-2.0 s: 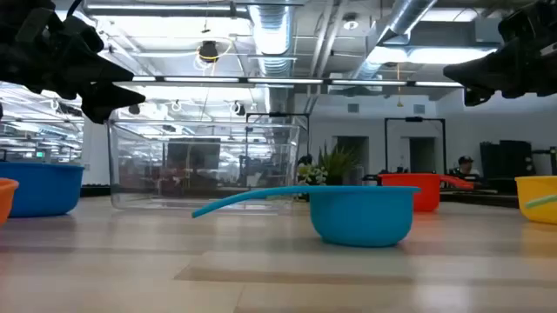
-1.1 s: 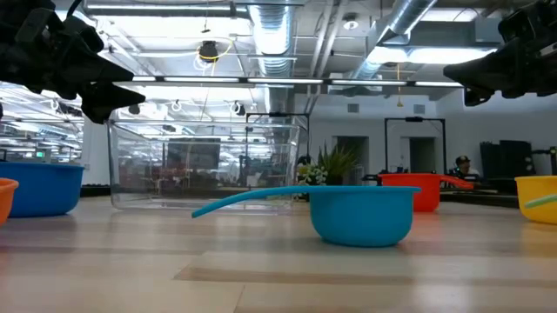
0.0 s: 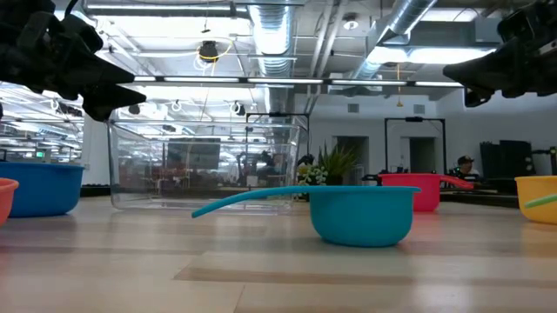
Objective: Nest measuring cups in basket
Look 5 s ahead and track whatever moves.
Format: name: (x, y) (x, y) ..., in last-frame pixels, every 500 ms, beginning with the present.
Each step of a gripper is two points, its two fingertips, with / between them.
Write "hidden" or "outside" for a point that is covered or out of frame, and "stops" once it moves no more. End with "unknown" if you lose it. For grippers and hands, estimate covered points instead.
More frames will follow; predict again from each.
robot's left gripper: (143, 101)/(132, 84) (150, 80)/(143, 65) (151, 74)/(144, 60) (150, 73)/(141, 52) (151, 77)/(145, 57) (150, 42)/(145, 28) (151, 48)/(146, 33) (150, 41)/(139, 18) (150, 38)/(143, 21) (159, 32)/(158, 18) (216, 52)/(217, 46)
robot's right gripper: (445, 71)/(443, 73) (448, 82)/(445, 84) (445, 86)/(443, 87) (444, 78)/(442, 79) (444, 56)/(442, 57) (452, 9)/(451, 11) (453, 9)/(451, 10) (455, 1)/(454, 2) outside outside (395, 52)/(395, 53)

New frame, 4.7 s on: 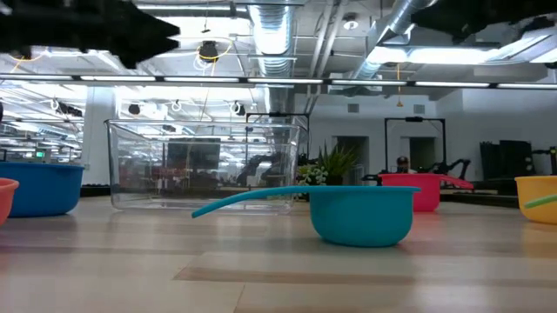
clear plastic basket: (204, 165) (204, 165) (204, 165) (204, 165) (204, 165) (204, 165) (214, 166) (226, 166) stops
robot's left gripper: (181, 46)/(182, 35) (228, 64)/(229, 59) (180, 83)/(171, 75) (94, 96)/(89, 89) (43, 123)/(43, 123) (25, 164)/(25, 164) (35, 185)/(35, 185) (81, 137)/(81, 137) (236, 144)/(236, 144) (232, 154)/(232, 154) (233, 148)/(233, 148)
robot's right gripper: (408, 17)/(408, 19) (384, 72)/(384, 73) (375, 73)/(374, 74) (387, 90)/(386, 91) (390, 97)/(389, 98) (393, 101)/(392, 102) (399, 107)/(398, 108) (399, 107)/(398, 108) (398, 106)/(397, 107) (399, 107)/(399, 108) (413, 134)/(412, 135)

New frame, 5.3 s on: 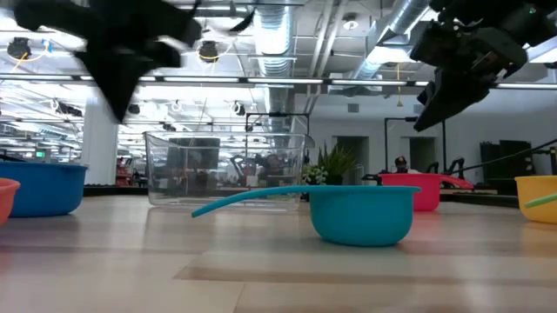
blue measuring cup: (36, 188) (36, 188) (45, 190) (182, 190) (191, 191) (266, 193) (411, 196) (427, 196) stops
robot's left gripper: (121, 124)/(121, 124) (34, 148)/(34, 148) (85, 180)/(85, 180) (284, 125)/(284, 125) (194, 160)/(194, 160) (285, 208)/(285, 208) (329, 147)/(329, 147) (151, 106)/(151, 106) outside outside outside
robot's right gripper: (415, 126)/(414, 127) (426, 114)/(424, 115) (426, 114)/(424, 115) (426, 114)/(424, 115) (435, 112)/(433, 113) (442, 108)/(439, 109) (444, 111)/(441, 112) (447, 115)/(444, 116) (445, 112)/(442, 114) (450, 118)/(447, 119) (454, 122)/(451, 124)

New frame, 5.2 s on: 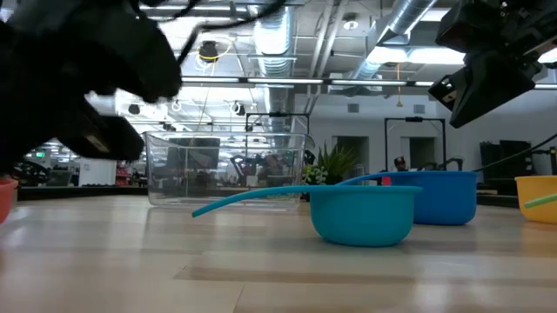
clear plastic basket: (225, 170) (229, 169) (239, 169) (246, 171) (246, 171) (246, 171) (236, 171) (211, 169) (200, 169) stops
orange measuring cup: (1, 201) (93, 207) (234, 205) (250, 203) stops
robot's left gripper: outside (131, 222)/(131, 222) (233, 164)/(233, 164) (230, 110)/(230, 110) (196, 125)/(196, 125) (201, 140)/(201, 140) (179, 149)/(179, 149) (148, 151)/(148, 151) (162, 125)/(162, 125) (105, 78)/(105, 78) (48, 123)/(48, 123)
robot's right gripper: (454, 122)/(451, 124) (454, 122)/(451, 123) (454, 122)/(451, 123) (453, 121)/(449, 122) (453, 121)/(450, 122) (452, 120)/(449, 121) (451, 119)/(448, 121) (451, 119)/(448, 121) (452, 120)/(448, 121) (418, 106)/(416, 107) (377, 74)/(377, 74)

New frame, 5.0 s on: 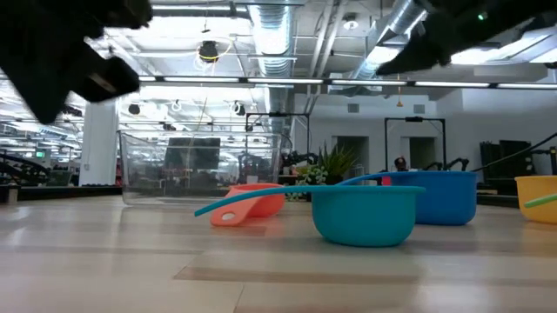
robot's left gripper: (48, 123)/(48, 123) (156, 137)/(156, 137) (157, 136)/(157, 136) (163, 135)/(163, 135) (165, 135)/(165, 135) (171, 134)/(171, 134) stops
robot's right gripper: (377, 74)/(377, 74) (406, 121)/(405, 122) (411, 157)/(409, 157) (404, 112)/(401, 112) (429, 115)/(419, 118) (414, 153)/(397, 154) (419, 203)/(403, 198) (409, 191)/(407, 190) (413, 195)/(400, 191) (423, 194)/(411, 190) (424, 193)/(421, 189)

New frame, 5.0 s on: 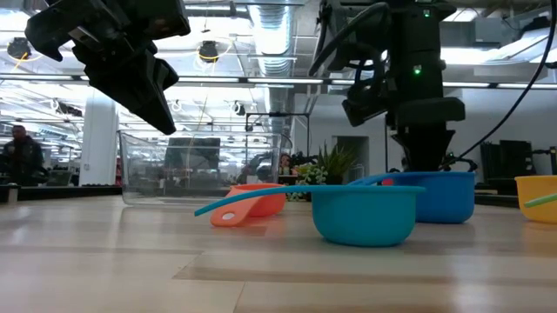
blue measuring cup: (428, 196) (427, 196) (416, 185) (412, 151) (414, 135) (415, 126) (425, 149) (420, 162) (420, 159) (418, 167) (416, 180)
robot's right gripper: (424, 193)/(421, 189) (424, 193)/(422, 190) (417, 187)/(417, 187) (401, 126)/(401, 126) (403, 117)/(403, 117) (416, 118)/(415, 118) (409, 135)/(409, 135) (403, 150)/(402, 150) (400, 149)/(395, 148) (404, 150)/(398, 148) (402, 150)/(392, 147)

